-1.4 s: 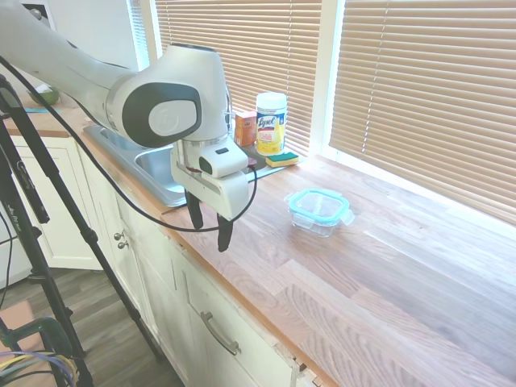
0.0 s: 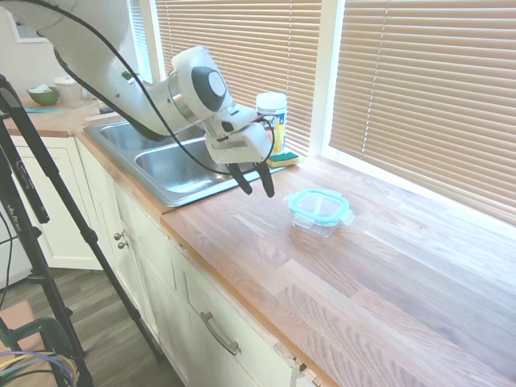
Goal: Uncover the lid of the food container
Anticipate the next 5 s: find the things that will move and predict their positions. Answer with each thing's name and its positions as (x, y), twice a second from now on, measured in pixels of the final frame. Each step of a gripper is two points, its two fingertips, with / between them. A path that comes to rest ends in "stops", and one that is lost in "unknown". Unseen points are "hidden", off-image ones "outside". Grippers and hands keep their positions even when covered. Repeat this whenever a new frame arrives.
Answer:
clear lid with turquoise rim: (319, 206) (319, 206) (319, 206) (319, 206) (320, 206) (320, 206) (322, 206) (327, 200) (340, 198) (355, 210) (360, 239)
gripper: (269, 192)/(249, 190) (285, 188)/(266, 193) (293, 188)/(277, 199) (287, 193)/(272, 207) (292, 188)/(278, 202) (293, 192)/(285, 201) (291, 195)/(288, 198) (293, 182)/(293, 182) (321, 165)/(321, 165) (353, 172)/(353, 172) (377, 206)/(377, 206)

